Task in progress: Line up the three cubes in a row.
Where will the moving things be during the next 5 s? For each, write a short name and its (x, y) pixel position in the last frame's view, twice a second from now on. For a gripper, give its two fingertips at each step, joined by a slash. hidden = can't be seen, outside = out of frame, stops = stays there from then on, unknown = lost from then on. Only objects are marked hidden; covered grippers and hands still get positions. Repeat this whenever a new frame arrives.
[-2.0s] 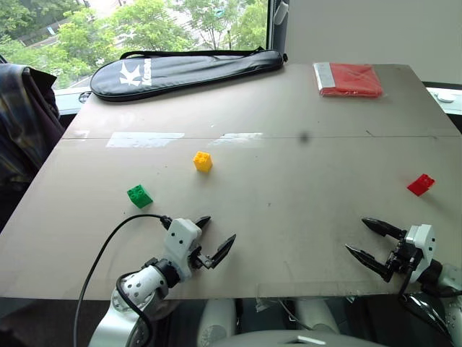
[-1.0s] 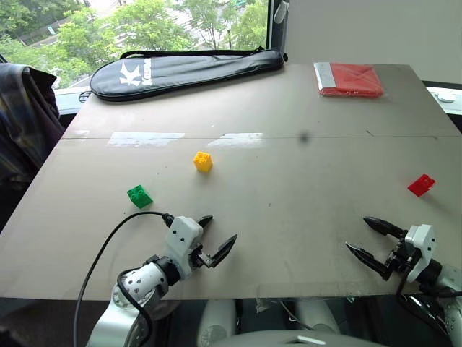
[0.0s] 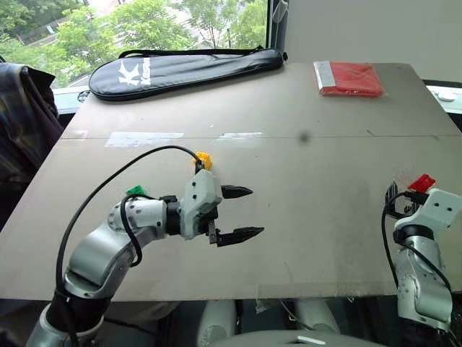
red cube: (421, 185) (419, 184) (405, 186) (375, 193) (345, 200) (328, 206) stops
left gripper: (253, 192)/(264, 228) (257, 188)/(268, 227) (258, 188)/(269, 228) (257, 188)/(269, 228) (255, 189)/(269, 228) (249, 195)/(262, 233) (240, 204)/(251, 243) (238, 207)/(248, 247) (237, 207)/(248, 247) (238, 207)/(249, 246) (224, 202)/(243, 233)
right gripper: (419, 184)/(394, 181) (424, 186)/(399, 178) (411, 188)/(392, 181) (379, 190)/(364, 194) (348, 192)/(335, 207) (327, 196)/(321, 216) (323, 197)/(322, 220) (320, 195)/(323, 224) (325, 189)/(327, 222) (329, 184)/(329, 215) (329, 184)/(329, 216)

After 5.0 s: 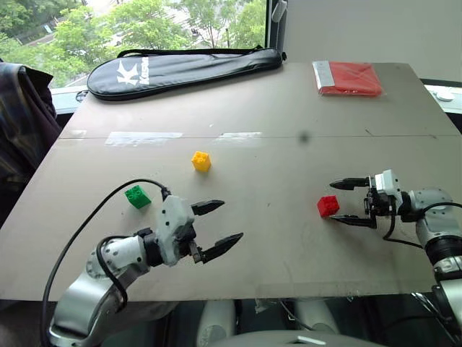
green cube: (139, 197) (139, 197) (139, 197) (139, 197) (139, 192) (148, 189) (229, 200) (292, 208) (298, 207) (297, 207) (294, 207)
left gripper: (224, 202)/(243, 233) (164, 193)/(199, 200) (114, 209)/(156, 204) (120, 203)/(156, 200) (132, 197)/(150, 197) (142, 195)/(159, 194) (222, 199)/(231, 208) (284, 203)/(287, 217) (291, 200)/(292, 217) (284, 192)/(287, 225) (242, 186)/(254, 214)
right gripper: (329, 184)/(329, 216) (341, 171)/(341, 205) (339, 166)/(339, 202) (340, 169)/(342, 206) (341, 169)/(343, 207) (338, 169)/(341, 210) (349, 178)/(349, 217) (361, 189)/(359, 227) (368, 193)/(364, 231) (368, 191)/(364, 228) (367, 182)/(363, 218)

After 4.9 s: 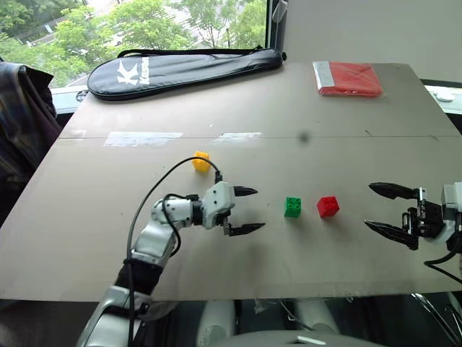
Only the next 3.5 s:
yellow cube: (201, 161) (208, 160) (208, 160) (211, 160) (238, 186) (261, 197) (266, 201) (267, 202)
left gripper: (258, 192)/(266, 223) (179, 162)/(209, 176) (193, 158)/(219, 168) (203, 159)/(220, 164) (233, 183)/(244, 194) (257, 192)/(263, 207) (264, 193)/(266, 214) (267, 192)/(265, 221)
right gripper: (368, 185)/(364, 221) (362, 172)/(357, 207) (359, 171)/(354, 207) (359, 171)/(353, 206) (359, 177)/(354, 213) (362, 190)/(357, 226) stops

